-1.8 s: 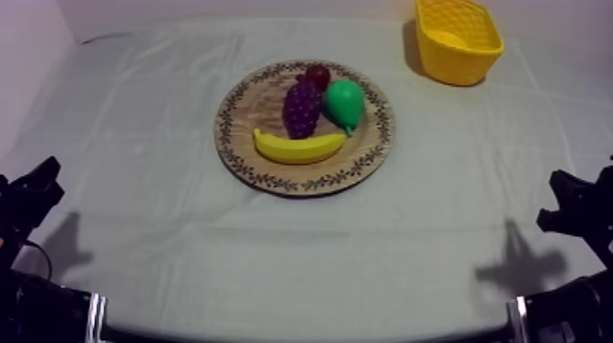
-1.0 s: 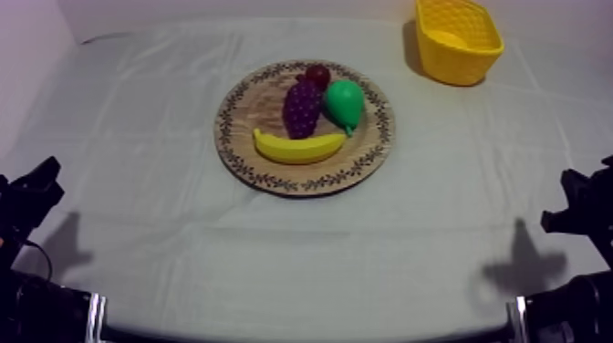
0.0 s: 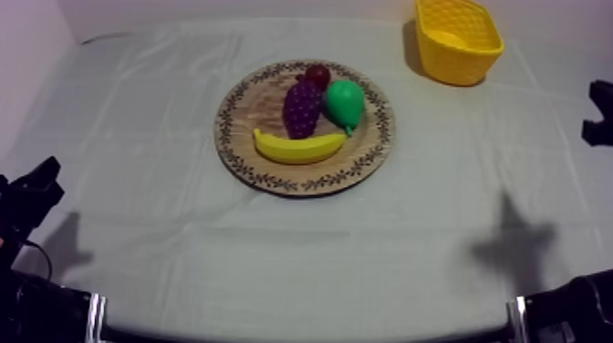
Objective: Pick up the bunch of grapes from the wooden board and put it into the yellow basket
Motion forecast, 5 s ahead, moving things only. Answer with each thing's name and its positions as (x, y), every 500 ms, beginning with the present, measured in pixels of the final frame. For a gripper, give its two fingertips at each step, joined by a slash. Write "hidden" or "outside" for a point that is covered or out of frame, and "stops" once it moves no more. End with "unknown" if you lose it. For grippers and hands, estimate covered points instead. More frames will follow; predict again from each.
robot's right gripper: (597, 89)/(597, 89) (587, 36)/(587, 36) outside outside outside outside outside outside outside outside outside

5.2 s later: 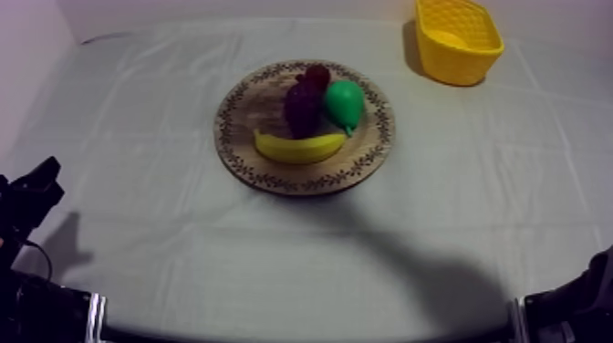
purple bunch of grapes: (302, 108) (302, 108) (302, 108) (302, 108) (302, 108) (302, 108) (302, 108) (302, 109) (301, 113) (315, 117) (384, 86)
yellow banana: (299, 149) (299, 149) (299, 149) (299, 149) (299, 149) (299, 149) (298, 149) (298, 149) (298, 153) (303, 162) (303, 162)
robot's right gripper: outside (271, 14)/(347, 0) (276, 54)/(344, 39) (271, 93)/(333, 76) (264, 111)/(321, 95) (267, 117)/(321, 102) (268, 119)/(322, 104) (277, 116)/(315, 105) (276, 123)/(312, 110) (278, 131)/(316, 112) (319, 110)/(359, 90)

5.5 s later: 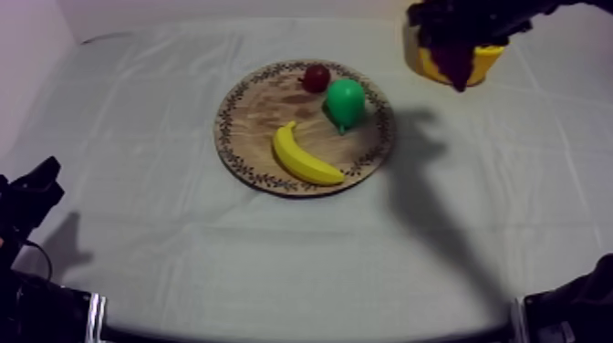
purple bunch of grapes: (452, 56) (467, 34) (482, 13) (487, 3) (475, 10) (464, 18) (454, 29) (449, 38) stops
robot's right gripper: (419, 49)/(461, 41) (487, 24)/(527, 27) outside outside (440, 4)/(471, 7) (431, 20)/(461, 22) (423, 20)/(465, 21) (424, 17)/(469, 19) (459, 13)/(483, 14) (491, 19)/(504, 20) (523, 45)/(523, 45)

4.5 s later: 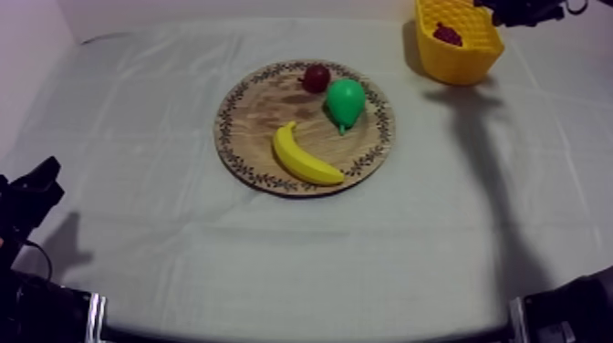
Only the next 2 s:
robot's right gripper: (491, 19)/(504, 20) (523, 45)/(523, 45) (549, 90)/(549, 90) (559, 151)/(560, 151) (569, 177)/(570, 177)

